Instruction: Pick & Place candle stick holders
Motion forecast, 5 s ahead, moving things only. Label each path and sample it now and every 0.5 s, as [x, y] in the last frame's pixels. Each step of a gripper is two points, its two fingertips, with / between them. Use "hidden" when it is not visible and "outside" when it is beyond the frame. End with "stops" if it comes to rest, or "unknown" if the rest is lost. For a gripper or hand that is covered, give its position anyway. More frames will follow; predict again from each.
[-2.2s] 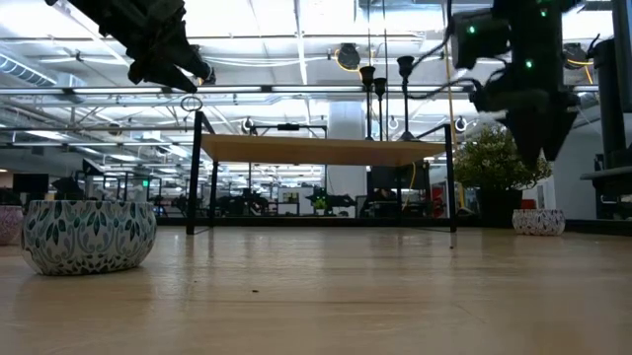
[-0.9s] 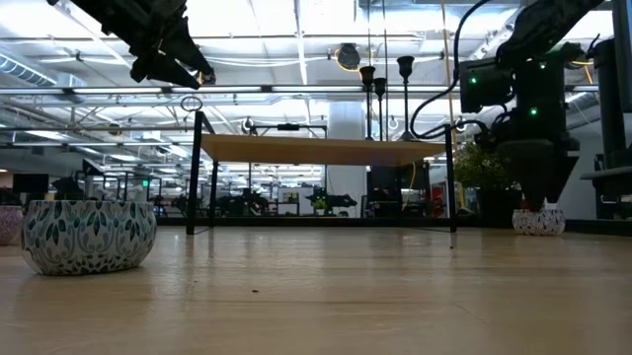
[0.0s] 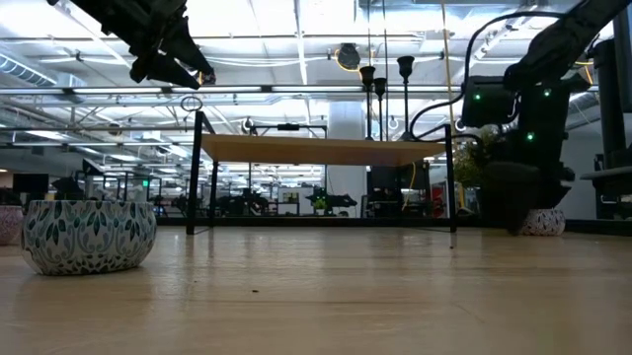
white and purple mosaic candle holder: [538, 222] [538, 222] [537, 222] [537, 222] [541, 221] [548, 218] [539, 195] [483, 137] [414, 80] [351, 52] [319, 39]
robot's left gripper: [203, 86]/[213, 71] [203, 86]/[213, 71] [203, 86]/[213, 71] [203, 86]/[213, 71] [203, 86]/[214, 70] [204, 85]/[214, 67] [205, 81]/[213, 61] [218, 76]/[226, 54] [249, 62]/[254, 35] [252, 41]/outside [259, 41]/outside
robot's right gripper: [521, 235]/[546, 228] [531, 240]/[557, 233] [542, 242]/[570, 234] [542, 241]/[567, 235] [544, 241]/[566, 236] [551, 236]/[576, 234] [531, 212]/[556, 218] [464, 141]/[485, 167] [404, 79]/[420, 115] [327, 56]/[341, 85] [298, 40]/[313, 66]

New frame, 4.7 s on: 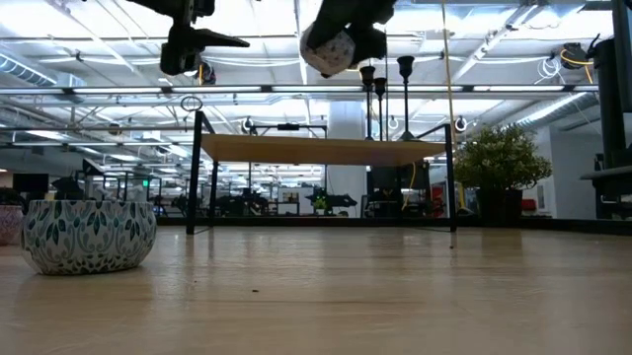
white and purple mosaic candle holder: [328, 48] [317, 37] [322, 41] [318, 39] [309, 36] [301, 43] [293, 49] [290, 49] [288, 49] [283, 58] [278, 71]
robot's left gripper: [251, 42]/outside [279, 41]/outside [295, 45]/[302, 3] [295, 48]/[303, 7] [296, 47]/[303, 6] [290, 61]/[301, 21] [290, 61]/[300, 27] [292, 58]/[298, 34] [290, 65]/[297, 43] [279, 101]/[288, 82] [277, 95]/[283, 79]
robot's right gripper: [309, 54]/[324, 79] [298, 40]/[314, 66] [304, 47]/[318, 70] [298, 43]/[313, 67] [290, 38]/[306, 63] [273, 57]/[293, 79] [272, 55]/[291, 78] [271, 53]/[290, 76] [284, 64]/[302, 87] [307, 59]/[323, 80] [311, 57]/[325, 79]

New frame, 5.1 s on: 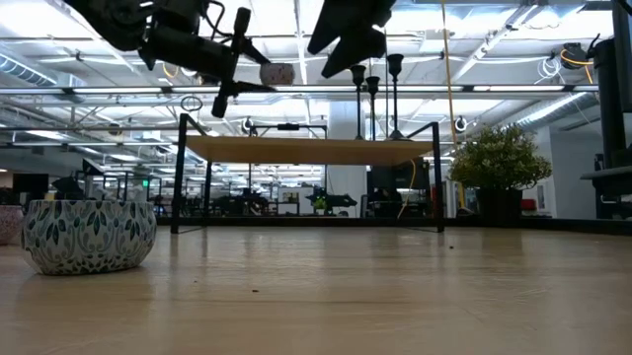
white and purple mosaic candle holder: [278, 74] [254, 83] [238, 92] [249, 101] [245, 116] [241, 124] [237, 130] [233, 136] stops
robot's left gripper: [279, 86]/[283, 71] [270, 68]/[275, 54] [231, 102]/[240, 92] [248, 111]/[257, 100] [246, 122]/[255, 114] [240, 138]/[249, 133] [232, 141]/[243, 136] [229, 142]/[240, 137] [227, 142]/[242, 136] [241, 106]/[256, 99] [209, 62]/[224, 44]
robot's right gripper: [311, 57]/[325, 79] [310, 57]/[326, 79] [309, 56]/[326, 79] [301, 49]/[318, 74] [301, 49]/[319, 74] [300, 48]/[319, 74] [300, 48]/[319, 74] [300, 48]/[319, 74] [300, 48]/[319, 74] [305, 52]/[323, 77] [369, 88]/[375, 102]

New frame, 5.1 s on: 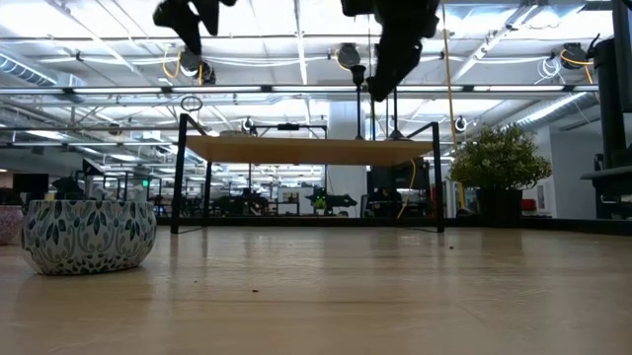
robot's left gripper: [201, 55]/[215, 36] [133, 69]/[152, 60] [5, 141]/[21, 147] [15, 177]/[16, 179] outside/[17, 177] outside outside/[19, 178] outside/[43, 179] outside/[19, 177] outside/[81, 191] outside/[32, 208]
robot's right gripper: [376, 91]/[379, 105] [426, 86]/[425, 109] [440, 80]/[441, 112] [435, 79]/[438, 111] [430, 75]/[434, 108] [430, 75]/[434, 108] [430, 75]/[434, 108] [433, 73]/[436, 108] [433, 73]/[436, 108] [438, 73]/[438, 108] [442, 72]/[442, 109]

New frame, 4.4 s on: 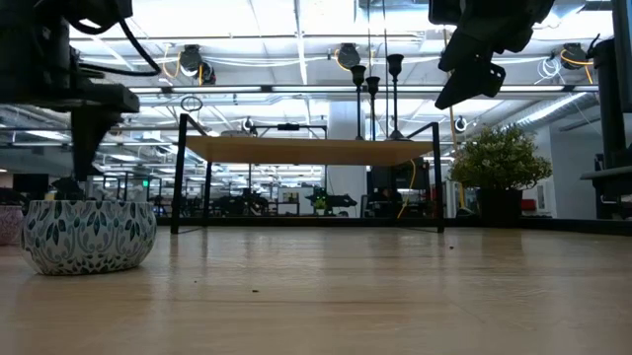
pink mosaic candle holder: [4, 225] [4, 225] [4, 225] [4, 225] [8, 225] [12, 225] [42, 206] [111, 159] [181, 112] [227, 78] [232, 97]
robot's left gripper: outside/[71, 184] outside/[29, 205] outside/[9, 247] outside/[14, 248] outside/[24, 249] outside/[40, 248] outside/[46, 246] [5, 234]/[79, 230] [138, 166]/[191, 149] [227, 94]/[259, 75] [217, 110]/[246, 104]

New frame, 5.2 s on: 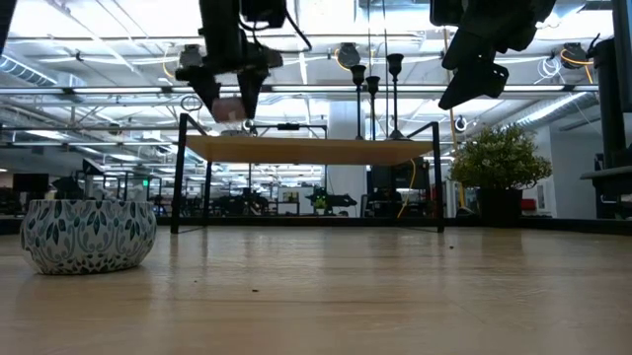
pink mosaic candle holder: [230, 110] [228, 123] [225, 130] stops
robot's left gripper: [222, 122]/[251, 118] [216, 139]/[244, 140] [214, 140]/[245, 140] [211, 126]/[243, 124] [226, 63]/[255, 34] [180, 9]/outside [117, 50]/outside [99, 116]/[150, 74] [82, 183]/[130, 173] [56, 227]/[101, 231] [68, 266]/[119, 269]

